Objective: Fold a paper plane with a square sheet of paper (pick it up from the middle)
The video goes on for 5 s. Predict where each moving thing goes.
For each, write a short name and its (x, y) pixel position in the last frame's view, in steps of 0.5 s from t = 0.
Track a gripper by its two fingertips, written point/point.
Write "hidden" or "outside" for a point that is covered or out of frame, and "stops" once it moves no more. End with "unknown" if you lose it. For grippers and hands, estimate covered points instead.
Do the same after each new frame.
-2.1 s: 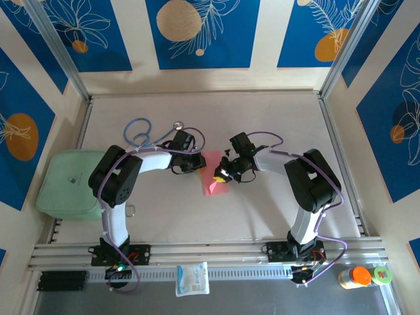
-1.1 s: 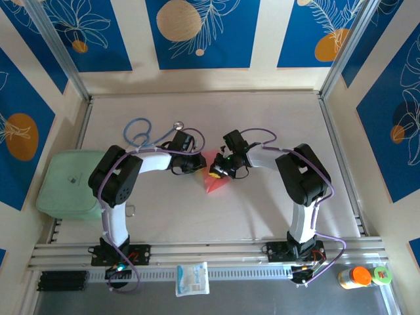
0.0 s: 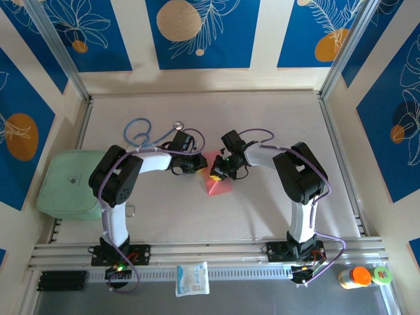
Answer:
robot's left gripper: (204, 167)/(206, 166) (204, 167)/(206, 166) (204, 167)/(206, 166) (192, 155)/(198, 152) (192, 163)/(199, 158) (199, 170)/(201, 168) (206, 175)/(206, 175) (207, 178)/(207, 178) (206, 178)/(206, 178) (206, 178)/(206, 178) (208, 172)/(209, 172)
robot's right gripper: (212, 177)/(213, 177) (213, 178)/(213, 178) (212, 178)/(213, 178) (209, 175)/(214, 178) (208, 174)/(215, 178) (210, 176)/(215, 178) (214, 178)/(215, 178) (214, 177)/(214, 178) (215, 171)/(216, 171) (219, 172)/(220, 173) (220, 174)/(221, 174)

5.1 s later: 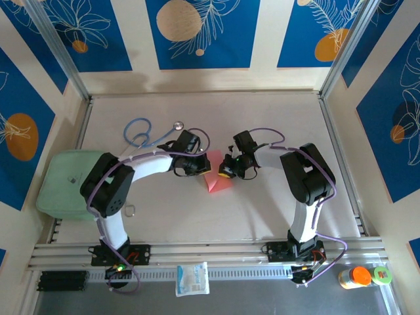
robot's left gripper: (209, 170)/(210, 170) (216, 180)/(219, 179) (215, 185)/(218, 184) (215, 187)/(215, 187) (214, 188)/(214, 188) (207, 195)/(207, 195) (209, 186)/(210, 186) stops
robot's right gripper: (220, 174)/(221, 174) (221, 174)/(222, 174) (221, 174)/(222, 174) (221, 174)/(222, 174) (221, 174)/(222, 174) (221, 174)/(222, 174) (221, 174)/(222, 174) (221, 173)/(222, 174) (223, 173)/(224, 174) (218, 180)/(218, 180) (216, 182)/(216, 182)

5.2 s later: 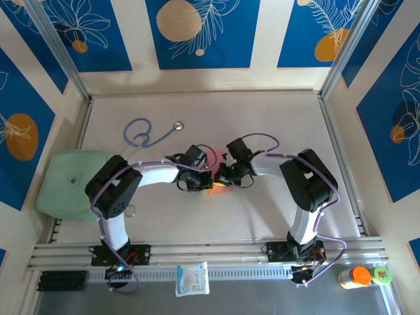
robot's left gripper: (211, 189)/(211, 189) (211, 189)/(211, 189) (211, 188)/(211, 188) (211, 188)/(211, 188) (211, 188)/(211, 188) (216, 183)/(216, 183) (213, 188)/(213, 188) (201, 193)/(202, 193) (212, 170)/(214, 170) (207, 170)/(207, 170) (206, 171)/(206, 171)
robot's right gripper: (216, 183)/(216, 183) (217, 181)/(217, 181) (225, 169)/(225, 169) (233, 160)/(234, 160) (221, 174)/(221, 174) (221, 172)/(221, 172) (221, 172)/(221, 172) (220, 171)/(221, 172) (222, 164)/(227, 168) (223, 169)/(229, 173) (221, 171)/(225, 174)

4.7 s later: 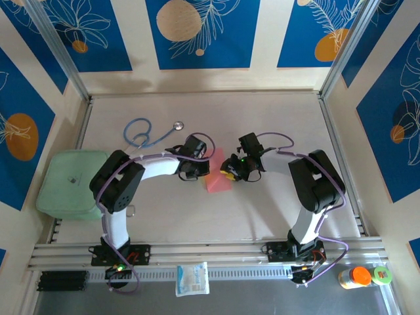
pink folded paper: (215, 170) (216, 170) (216, 170) (213, 163) (211, 156) (207, 154) (211, 151) (201, 155) (191, 158) (182, 162) (182, 163)
robot's left gripper: (206, 171)/(206, 171) (206, 171)/(207, 171) (207, 171)/(207, 171) (202, 168)/(205, 166) (195, 170)/(204, 160) (206, 164)/(211, 157) (208, 160)/(209, 158) (200, 158)/(201, 158) (181, 154)/(181, 154) (193, 164)/(200, 166) (179, 162)/(193, 160)
robot's right gripper: (222, 172)/(227, 175) (220, 171)/(224, 174) (217, 170)/(220, 172) (216, 171)/(217, 171) (214, 155)/(214, 155) (212, 152)/(212, 152) (213, 151)/(215, 154) (229, 148)/(236, 155) (238, 151)/(247, 158) (245, 153)/(254, 161) (220, 158)/(230, 164)

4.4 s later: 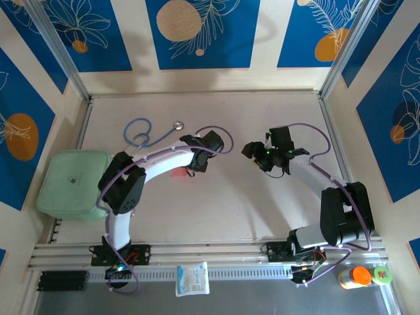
pink folded paper: (182, 161) (182, 163) (182, 164) (189, 164) (200, 164) (211, 165) (210, 168) (207, 171) stops
robot's left gripper: (189, 162)/(193, 164) (187, 167)/(200, 167) (151, 165)/(171, 157) (147, 165)/(166, 155) (161, 162)/(178, 153) (171, 164)/(186, 155) (177, 168)/(191, 160) (184, 178)/(195, 172) (189, 186)/(198, 181) (189, 190)/(196, 186) (191, 192)/(194, 189)
robot's right gripper: (244, 153)/(254, 161) (231, 157)/(241, 163) (185, 166)/(194, 168) (185, 173)/(193, 174) (211, 172)/(220, 172) (207, 159)/(215, 162) (204, 166)/(213, 169) (205, 166)/(213, 167) (210, 166)/(216, 168) (212, 172)/(217, 173) (213, 172)/(217, 173)

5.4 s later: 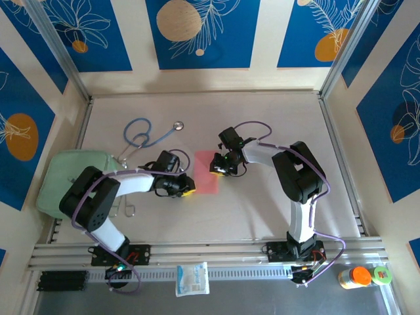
robot's left gripper: (192, 191)/(195, 190) (195, 185)/(198, 183) (195, 182)/(200, 177) (196, 175)/(203, 168) (198, 176)/(204, 169) (200, 175)/(200, 175) (199, 174)/(199, 174) (199, 172)/(199, 172) stops
robot's right gripper: (213, 172)/(217, 173) (213, 172)/(217, 174) (213, 172)/(217, 174) (213, 172)/(217, 173) (213, 172)/(217, 174) (211, 168)/(219, 170) (208, 173)/(217, 168) (200, 190)/(207, 178) (202, 184)/(207, 174) (203, 180)/(207, 173) (204, 181)/(205, 179)

